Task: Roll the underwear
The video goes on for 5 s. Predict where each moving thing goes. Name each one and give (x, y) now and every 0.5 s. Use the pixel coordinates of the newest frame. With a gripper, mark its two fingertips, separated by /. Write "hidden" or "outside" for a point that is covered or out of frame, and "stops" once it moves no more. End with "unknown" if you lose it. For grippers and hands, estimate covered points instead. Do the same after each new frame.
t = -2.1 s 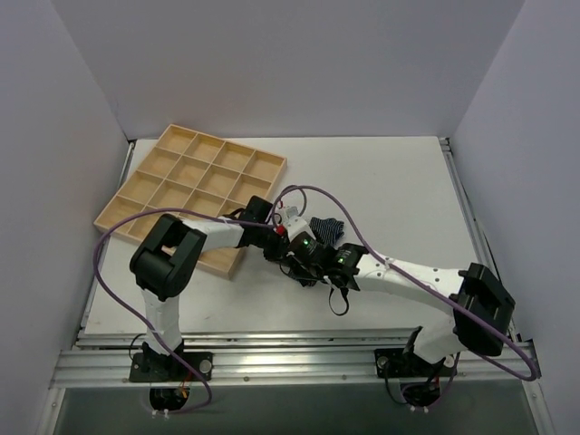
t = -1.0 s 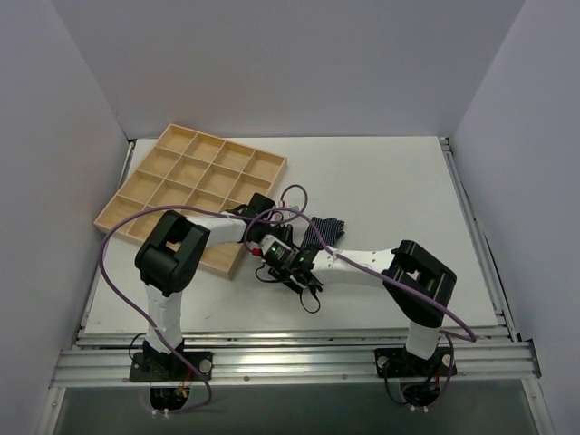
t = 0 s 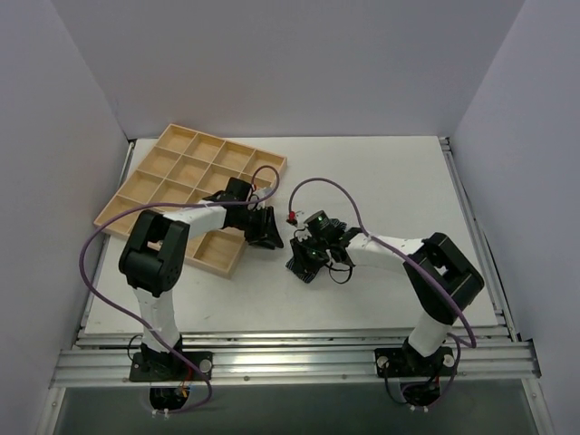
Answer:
dark striped underwear: (316, 250) (312, 250) (310, 251) (307, 254) (303, 258) (300, 261) stops
robot's left gripper: (275, 247)/(283, 245) (274, 242)/(282, 243) (282, 264)/(291, 265) (282, 270)/(289, 270) (273, 247)/(280, 249) (262, 239)/(273, 240) (267, 278)/(283, 277) (265, 289)/(282, 285) (258, 280)/(273, 271) (263, 281)/(276, 272) (270, 280)/(275, 275)
robot's right gripper: (294, 271)/(299, 269) (292, 270)/(295, 269) (287, 273)/(291, 271) (288, 273)/(292, 271) (284, 282)/(287, 281) (283, 286)/(286, 285) (282, 287)/(285, 285) (281, 286)/(285, 284) (278, 286)/(282, 284) stops

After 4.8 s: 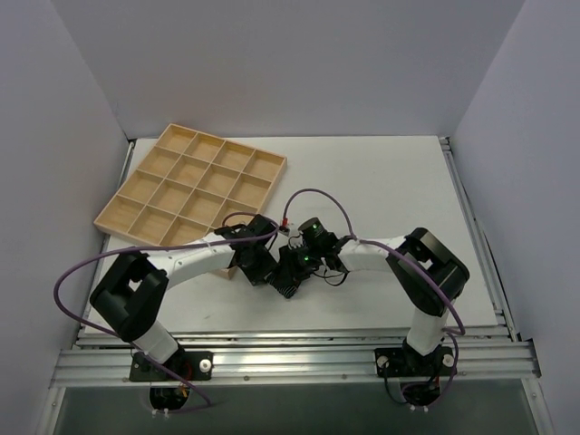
dark striped underwear: (297, 264) (297, 264) (300, 262) (302, 261) (304, 259) (306, 259) (306, 259) (307, 258) (315, 258) (320, 259) (323, 261)
robot's left gripper: (267, 282)/(276, 275) (272, 279)/(275, 276) (277, 281)/(279, 279) (279, 279)/(281, 277) (280, 279)/(282, 277) (279, 279)/(282, 277) (279, 278)/(281, 276) (280, 278)/(282, 276) (281, 271)/(283, 269) (275, 261)/(280, 257) (251, 240)/(261, 232)
robot's right gripper: (275, 286)/(279, 284) (275, 286)/(280, 284) (290, 281)/(300, 277) (298, 275)/(313, 267) (286, 302)/(299, 288) (285, 297)/(298, 284) (286, 297)/(297, 284) (287, 294)/(298, 280) (287, 286)/(292, 279) (282, 288)/(285, 283) (308, 270)/(312, 268)

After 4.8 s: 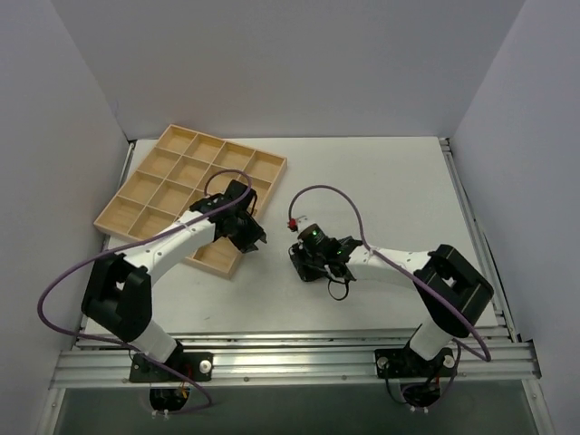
dark striped underwear: (323, 260) (323, 262) (319, 270) (316, 277) (316, 277) (314, 279) (307, 280) (293, 277) (293, 273) (293, 270) (294, 267)
robot's left gripper: (257, 246)/(264, 241) (251, 221)/(265, 215) (273, 227)/(281, 231) (286, 246)/(288, 255) (291, 268)/(292, 276) (289, 271)/(296, 279) (288, 238)/(300, 250) (271, 255)/(283, 257) (261, 260)/(273, 261) (255, 275)/(270, 274) (263, 280)/(277, 277)
robot's right gripper: (300, 272)/(304, 270) (306, 270)/(310, 270) (293, 286)/(296, 287) (296, 292)/(297, 292) (296, 293)/(298, 294) (292, 296)/(294, 297) (291, 297)/(292, 298) (273, 294)/(276, 294) (277, 288)/(280, 287) stops

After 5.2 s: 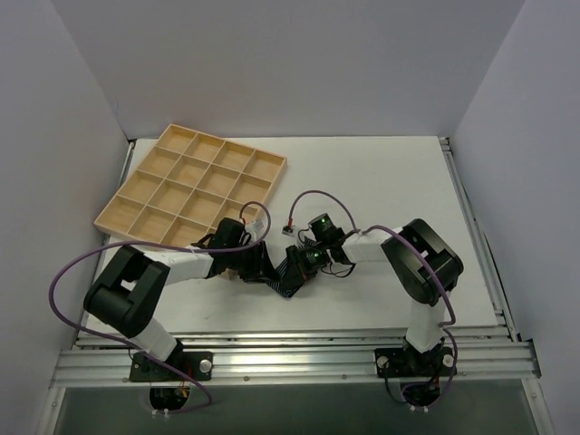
dark striped underwear: (295, 267) (304, 266) (308, 264) (309, 263) (310, 262) (308, 262) (305, 262) (300, 262) (296, 262) stops
robot's left gripper: (272, 280)/(279, 279) (283, 281)/(286, 280) (284, 282)/(287, 282) (284, 283)/(287, 282) (283, 283)/(286, 282) (281, 283)/(283, 282) (263, 272)/(270, 269) (253, 261)/(266, 256) (255, 280)/(270, 277) (264, 269)/(278, 268) (265, 268)/(279, 268)
robot's right gripper: (283, 289)/(285, 288) (290, 284)/(299, 281) (292, 290)/(307, 281) (284, 289)/(298, 278) (281, 290)/(294, 279) (282, 291)/(293, 281) (288, 282)/(294, 279) (289, 274)/(293, 273) (281, 279)/(284, 279) stops

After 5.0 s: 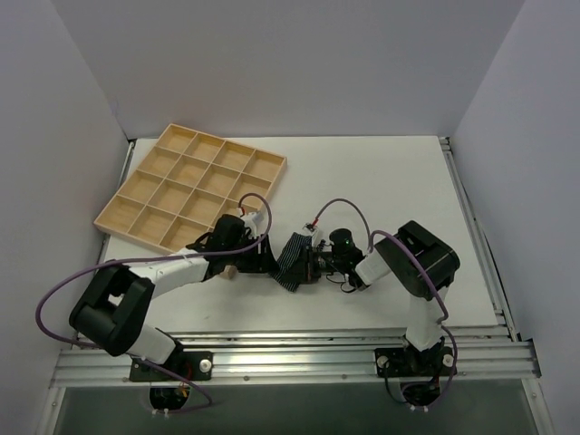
robot's left gripper: (265, 268)/(279, 268) (277, 224)/(288, 230) (273, 260)/(276, 265) (274, 260)/(278, 267) (278, 265)/(281, 271) (283, 271)/(284, 272) stops
robot's right gripper: (282, 281)/(285, 281) (282, 282)/(285, 282) (282, 282)/(285, 282) (282, 282)/(285, 282) (282, 282)/(285, 282) (287, 279)/(293, 279) (300, 278)/(311, 278) (301, 273)/(317, 267) (286, 287)/(299, 272) (291, 287)/(301, 269) (294, 281)/(297, 273)

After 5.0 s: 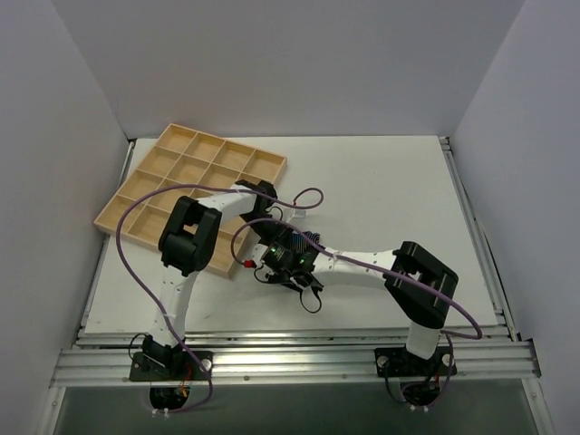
dark striped underwear: (298, 255) (294, 257) (289, 258) (285, 260) (286, 260) (287, 261) (287, 261) (288, 260) (291, 257) (293, 251) (294, 250)
robot's left gripper: (284, 268)/(286, 269) (268, 233)/(273, 233) (242, 206)/(249, 207) (250, 214)/(255, 216) (258, 252)/(263, 255) (266, 258)/(273, 262) (269, 258)/(275, 261) (274, 264)/(274, 264) (278, 262)/(278, 262) stops
robot's right gripper: (294, 281)/(297, 273) (289, 278)/(293, 271) (282, 279)/(286, 274) (278, 277)/(281, 275) (282, 278)/(285, 278) (282, 278)/(285, 278) (283, 277)/(285, 278) (285, 276)/(288, 276) (288, 268)/(295, 267) (294, 258)/(305, 254) (291, 252)/(305, 242)

